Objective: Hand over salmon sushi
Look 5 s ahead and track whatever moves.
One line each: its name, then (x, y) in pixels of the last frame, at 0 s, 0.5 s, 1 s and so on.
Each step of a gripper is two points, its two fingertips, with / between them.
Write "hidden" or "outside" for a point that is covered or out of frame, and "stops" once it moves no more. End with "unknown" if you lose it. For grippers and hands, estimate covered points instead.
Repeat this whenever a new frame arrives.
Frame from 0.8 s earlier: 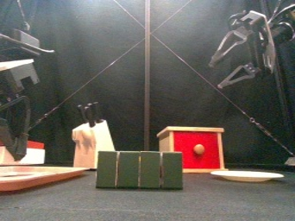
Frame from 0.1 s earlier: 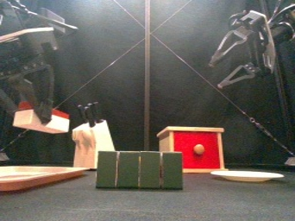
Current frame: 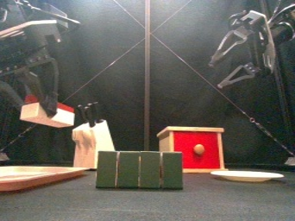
toy salmon sushi: (47, 112) (65, 96) (81, 87) (102, 73) (119, 61) (131, 57) (142, 52) (149, 55) (151, 54) (151, 54) (152, 57)
left gripper: (51, 117)/(27, 110) (68, 97)/(47, 94) (82, 82)/(64, 88) (100, 67)/(87, 75) (113, 59)/(102, 68) (124, 53)/(112, 63) (136, 47)/(123, 59) (142, 50)/(129, 62) (145, 49)/(131, 60) stops
right gripper: (210, 66)/(218, 87) (210, 65)/(218, 86) (210, 65)/(218, 86) (210, 65)/(218, 86) (206, 51)/(207, 76) (200, 43)/(198, 69) (194, 34)/(189, 63) (183, 32)/(177, 63) (171, 29)/(168, 63) (156, 46)/(153, 78) (156, 48)/(155, 72)

